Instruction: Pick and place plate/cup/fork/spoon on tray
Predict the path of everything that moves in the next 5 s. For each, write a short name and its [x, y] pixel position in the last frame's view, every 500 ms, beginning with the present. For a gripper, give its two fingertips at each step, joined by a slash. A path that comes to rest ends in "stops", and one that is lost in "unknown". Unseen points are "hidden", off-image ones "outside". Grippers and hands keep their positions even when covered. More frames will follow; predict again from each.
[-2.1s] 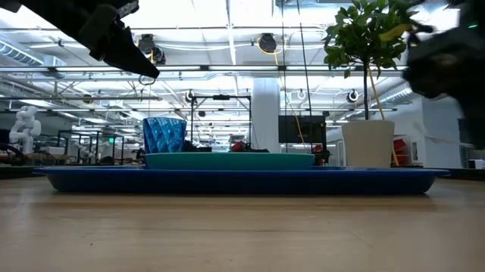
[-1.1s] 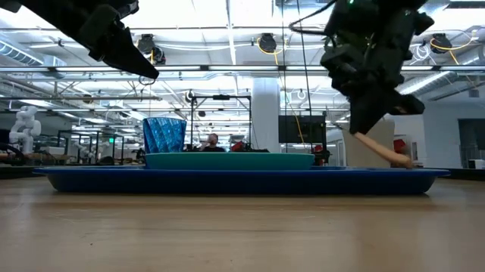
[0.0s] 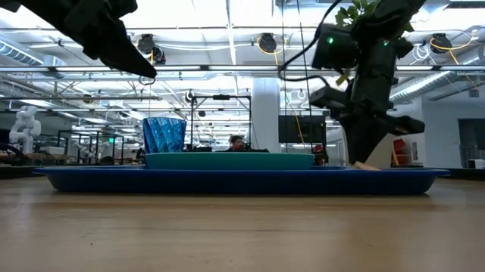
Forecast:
robot's left gripper: [157, 75]/[156, 73] [154, 79]/[154, 76] [153, 80]/[152, 77] [172, 49]/[172, 44] [175, 43]/[175, 39] [185, 7]/[185, 1] [184, 12]/[185, 7] stops
robot's right gripper: [357, 157]/[358, 157] [356, 162]/[356, 162] [327, 129]/[327, 129] [343, 132]/[343, 132] [341, 124]/[338, 129] [339, 145]/[339, 145] [325, 149]/[325, 149] [334, 160]/[334, 160] [343, 168]/[343, 168] [355, 171]/[355, 171] [335, 130]/[335, 130]

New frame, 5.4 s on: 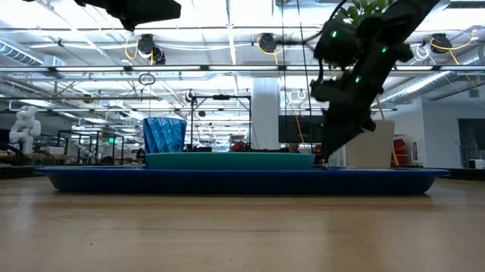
robot's right gripper: [327, 145]/[330, 146] [327, 158]/[330, 158] [325, 156]/[326, 157] [327, 158]/[330, 158] [323, 157]/[328, 158] [321, 155]/[327, 155] [325, 167]/[331, 166] [320, 161]/[326, 160] [326, 159]/[332, 158] [333, 156]/[337, 154] [349, 151]/[352, 153]

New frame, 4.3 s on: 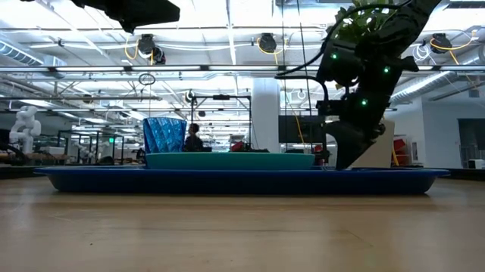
robot's left gripper: [181, 17]/[181, 12] [181, 17]/[181, 12] [181, 16]/[180, 11] [181, 16]/[180, 11] [181, 16]/[180, 11] [181, 16]/[181, 11] [181, 16]/[180, 11] [160, 61]/[162, 56] outside outside outside
robot's right gripper: [342, 162]/[346, 160] [331, 143]/[336, 144] [357, 153]/[358, 154] [367, 167]/[367, 167] [370, 166]/[370, 166] [368, 166]/[368, 166] [357, 139]/[357, 139] [309, 73]/[309, 75] [311, 81]/[313, 80] [320, 79]/[321, 78] [322, 61]/[323, 62]

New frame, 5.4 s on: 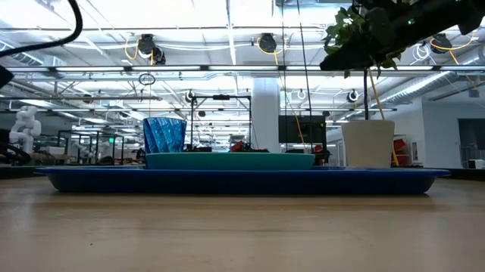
spoon with wooden handle: hidden hidden hidden hidden hidden hidden [6, 143] [97, 91] [187, 54] [260, 36] [297, 29]
robot's left gripper: outside outside outside outside outside outside outside [90, 110]/[93, 107] [210, 38]/[212, 35] [285, 21]/[287, 18] [302, 16]/[304, 11]
robot's right gripper: [324, 62]/[325, 63] [325, 64]/[325, 65] [325, 64]/[325, 65] [325, 64]/[325, 65] [325, 64]/[325, 65] [326, 65]/[326, 66] [326, 65]/[327, 66] [322, 73]/[324, 77] [322, 55]/[322, 67] [315, 53]/[314, 65] [307, 56]/[307, 69]

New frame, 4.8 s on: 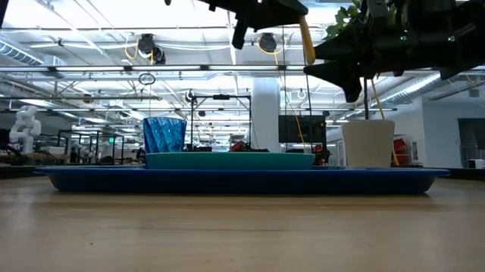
spoon with wooden handle: [304, 26] [287, 34] [271, 42] [280, 41] [291, 34] [295, 36] [296, 25] [308, 26] [329, 71] [334, 94] [334, 111]
robot's left gripper: [302, 16]/[305, 12] [291, 31]/[294, 28] [265, 38]/[268, 36] [282, 33]/[285, 31] [290, 19]/[293, 16] [290, 25]/[296, 21] [289, 10]/[294, 7] [271, 5]/[276, 2] [264, 24]/[269, 23] [254, 47]/[258, 48] [246, 60]/[250, 61]
robot's right gripper: [308, 56]/[308, 69] [308, 65]/[309, 76] [310, 60]/[315, 67] [294, 52]/[300, 55] [294, 56]/[300, 58] [298, 67]/[299, 67] [296, 56]/[296, 56] [311, 44]/[311, 46] [340, 66]/[340, 68] [349, 84]/[350, 86] [351, 85]/[352, 87]

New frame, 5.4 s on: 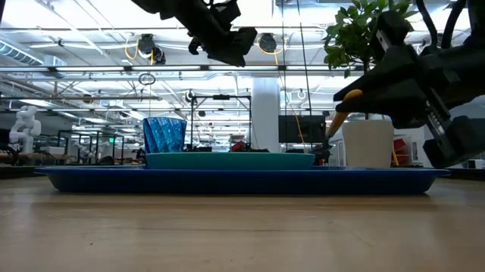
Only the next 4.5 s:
spoon with wooden handle: [335, 125] [334, 126] [334, 128] [333, 129] [333, 130] [334, 127] [336, 121] [338, 115] [366, 123] [379, 141]
dark blue tray: [241, 181] [241, 181] [241, 181] [241, 181] [241, 181] [247, 181] [257, 182] [268, 182] stops
teal plate: [230, 163] [230, 163] [230, 163] [230, 163] [230, 163] [233, 163] [238, 163] [243, 163] stops
blue textured cup: [164, 144] [164, 144] [164, 144] [164, 144] [164, 144] [167, 143] [171, 143] [176, 142] stops
robot's right gripper: [343, 100]/[344, 102] [340, 100]/[340, 101] [334, 105]/[335, 106] [336, 109]/[337, 112] [336, 110]/[338, 113] [336, 113]/[337, 116] [340, 127]/[341, 129] [340, 95]/[340, 96] [381, 96]/[382, 98] [397, 121]/[398, 122]

